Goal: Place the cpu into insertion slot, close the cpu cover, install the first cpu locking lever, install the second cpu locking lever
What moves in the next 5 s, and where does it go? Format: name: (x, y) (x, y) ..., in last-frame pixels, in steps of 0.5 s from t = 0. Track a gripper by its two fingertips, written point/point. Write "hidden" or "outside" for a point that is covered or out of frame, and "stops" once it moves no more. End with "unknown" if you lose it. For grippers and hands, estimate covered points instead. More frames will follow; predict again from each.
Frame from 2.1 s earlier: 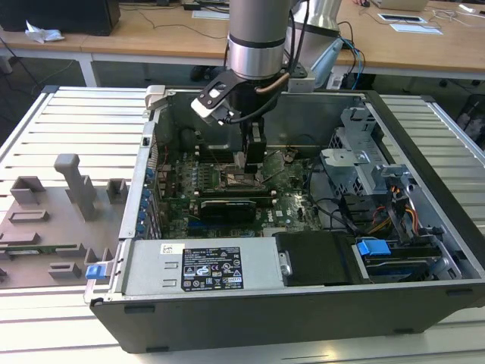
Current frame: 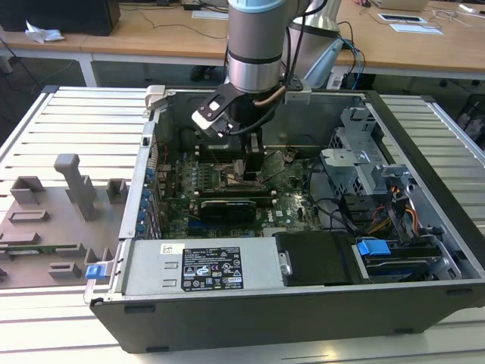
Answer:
gripper: (250, 180)/(247, 164) (247, 177)/(245, 162) (245, 180)/(242, 165) (242, 184)/(240, 169) (241, 186)/(239, 171) (241, 186)/(239, 171) (242, 186)/(240, 171) (242, 186)/(240, 171) (242, 187)/(240, 169) (243, 181)/(241, 164) (243, 169)/(242, 163)

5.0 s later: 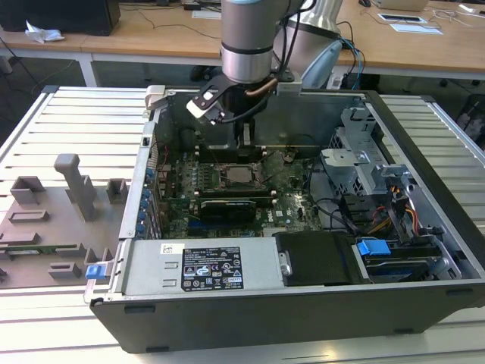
gripper: (243, 169)/(242, 163) (243, 156)/(243, 156) (244, 146)/(244, 146) (245, 143)/(245, 143) (245, 143)/(245, 143) (245, 143)/(245, 142) (256, 143)/(255, 142) (270, 143)/(270, 142) (278, 143)/(278, 142) (283, 143)/(283, 142) (288, 148)/(288, 148)

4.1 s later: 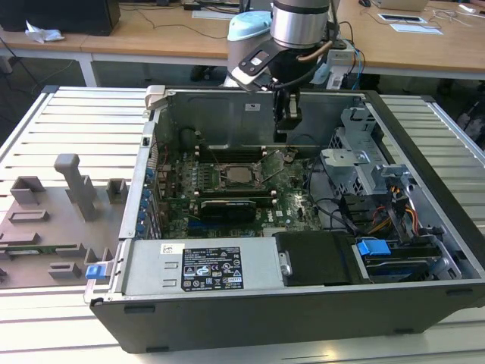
metal CPU socket cover: (271, 166) (271, 166) (271, 166) (271, 166) (270, 166) (269, 165) (268, 165) (267, 164) (264, 165) (258, 167) (252, 170)
gripper: (279, 143)/(279, 142) (283, 143)/(283, 143) (289, 149)/(289, 149) (296, 150)/(296, 150) (298, 153)/(298, 153) (297, 157)/(297, 157) (296, 160)/(296, 160) (292, 163)/(292, 163) (278, 163)/(278, 163) (271, 163)/(271, 163) (265, 163)/(265, 163)

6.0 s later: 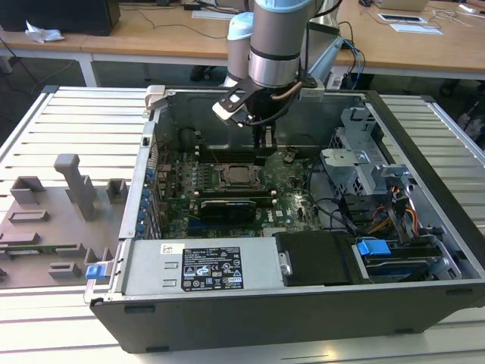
gripper: (258, 166)/(258, 165) (248, 168)/(248, 167) (247, 162)/(247, 162) (247, 156)/(247, 155) stops

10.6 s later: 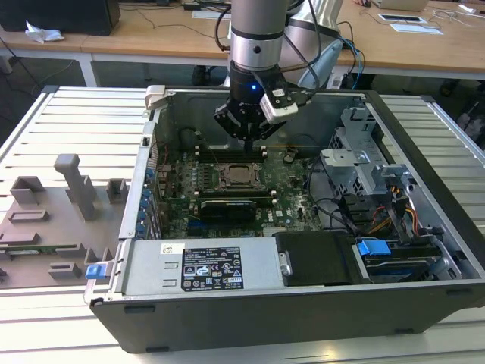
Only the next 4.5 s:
gripper: (248, 155)/(248, 155) (247, 155)/(246, 155) (247, 155)/(247, 155) (243, 155)/(243, 155) (228, 155)/(228, 155) (218, 155)/(218, 155) (212, 155)/(212, 155) (208, 154)/(208, 154) (204, 152)/(203, 152) (200, 148)/(199, 148)

